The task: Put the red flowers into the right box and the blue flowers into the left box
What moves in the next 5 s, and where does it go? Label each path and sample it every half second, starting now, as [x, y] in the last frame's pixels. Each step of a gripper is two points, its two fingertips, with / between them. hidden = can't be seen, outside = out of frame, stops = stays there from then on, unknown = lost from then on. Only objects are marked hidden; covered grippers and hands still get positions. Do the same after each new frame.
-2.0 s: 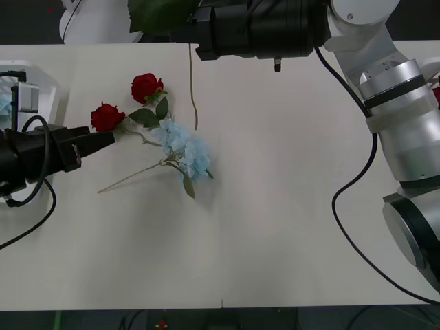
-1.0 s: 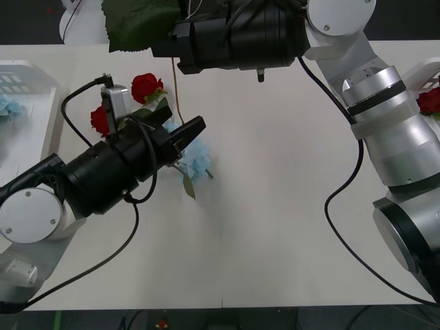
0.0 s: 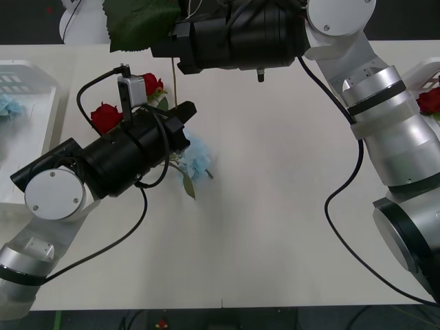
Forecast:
blue hydrangea flower: [155, 43] [113, 33] [12, 31] hidden hidden hidden hidden hidden hidden hidden hidden
robot's left gripper: [192, 105]/[192, 105] [160, 96]/[160, 96] [16, 117]/[15, 117] outside outside outside [95, 160]/[69, 135] [147, 176]/[123, 151] [163, 177]/[140, 153] [162, 171]/[157, 165] [143, 130]/[143, 130]
robot's right gripper: [151, 45]/[153, 45] [145, 46]/[169, 37] [234, 74]/[247, 59] [305, 90]/[305, 52] [339, 93]/[337, 53] [336, 99]/[334, 60] stops

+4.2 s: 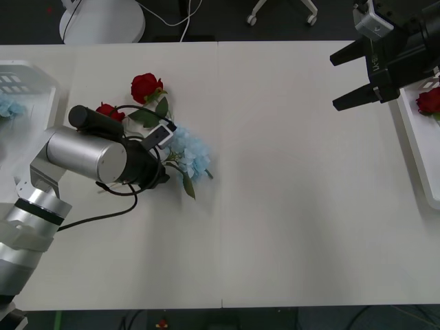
blue hydrangea flower: [170, 156] hidden hidden hidden hidden hidden [7, 107] [12, 115] [17, 123] [19, 126] [19, 126]
robot's left gripper: [167, 176]/[149, 158] [159, 165]/[158, 165] [88, 95]/[88, 95] outside outside outside outside [81, 119]/[34, 117] [146, 158]/[107, 168] [155, 152]/[121, 169] [147, 129]/[117, 147]

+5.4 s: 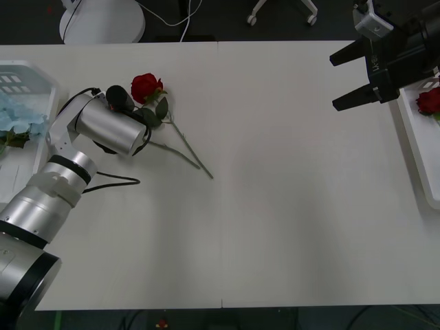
red rose with bare stem: [135, 133] [135, 133] [146, 138] [165, 148] [205, 116] [246, 84] [251, 79] stops
robot's left gripper: [145, 126]/[116, 143] [137, 125]/[123, 133] [137, 138]/[137, 139] [157, 141]/[157, 141] [212, 95]/[212, 95] [251, 62]/[251, 62] [253, 57]/[253, 57] stops
robot's right gripper: [335, 101]/[332, 62] [335, 101]/[332, 62] [335, 101]/[332, 62] [335, 101]/[332, 62] [333, 117]/[330, 80] [341, 118]/[333, 83] [359, 140]/[345, 123] [345, 166]/[333, 151] [300, 173]/[292, 157] [286, 170]/[282, 160] [282, 160]/[282, 160]

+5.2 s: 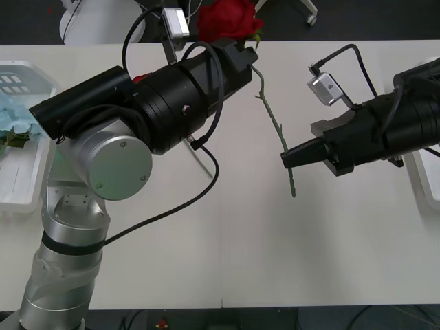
red rose with bare stem: [249, 76] [248, 75] [257, 63] [335, 45] hidden hidden hidden hidden hidden hidden hidden
red rose with leaves: [164, 118] [164, 118] [164, 118] [164, 118] [164, 118] [164, 118] [164, 119] [161, 123] [162, 133] [163, 151] [160, 173]
robot's left gripper: [252, 52]/[249, 55] [222, 64]/[200, 94] [140, 110]/[115, 136] [173, 121]/[142, 138] [183, 108]/[153, 124] [186, 116]/[157, 132] [186, 126]/[158, 138] [167, 136]/[165, 136] [181, 136]/[181, 136] [168, 168]/[167, 168] [175, 173]/[149, 179]
robot's right gripper: [282, 159]/[282, 159] [281, 158]/[281, 158] [281, 141]/[281, 141] [382, 104]/[382, 103] outside outside outside outside [429, 143]/outside [386, 149]/[408, 146] [389, 158]/[409, 155]

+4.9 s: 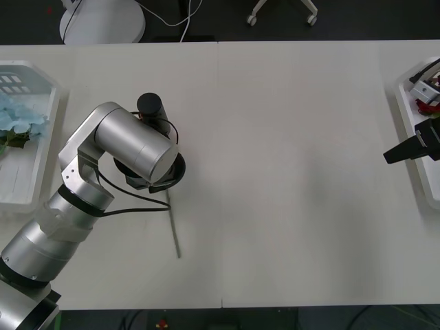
red rose with leaves: [160, 173] [160, 173] [159, 173] [157, 173] [193, 136] [230, 99] [262, 78] [276, 84] [280, 85] stops
robot's left gripper: [173, 174]/[153, 178] [178, 168]/[143, 177] [173, 160]/[144, 166] [162, 161]/[161, 161] [194, 128]/[193, 128] [222, 67]/[222, 68] [270, 47]/[269, 48] [284, 57]/[284, 57] [288, 59]/[287, 60] stops
robot's right gripper: [389, 157]/[409, 154] [388, 157]/[409, 154] [382, 146]/[391, 123] [376, 132]/[377, 93] [374, 136]/[373, 98] [377, 142]/[374, 105] [411, 164]/[396, 124] [401, 194]/[381, 159] [338, 212]/[330, 182] [289, 215]/[289, 191] [283, 205]/[283, 204]

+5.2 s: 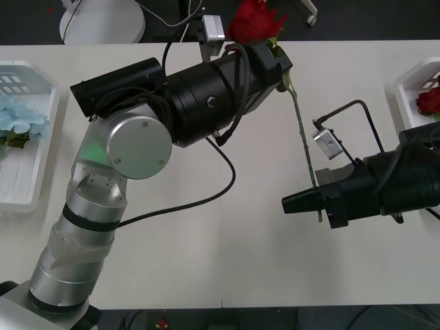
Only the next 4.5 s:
red rose with leaves: [280, 86] [280, 87] [328, 71] [406, 35] hidden hidden hidden hidden hidden hidden
robot's left gripper: [288, 60]/[287, 61] [291, 45]/[268, 80] [165, 62]/[149, 96] [146, 121]/[117, 120] [178, 144]/[157, 127] [181, 157]/[166, 125] stops
robot's right gripper: [282, 205]/[282, 204] [281, 202]/[281, 202] [313, 181]/[313, 180] outside outside outside outside outside outside [399, 122]/[411, 84]

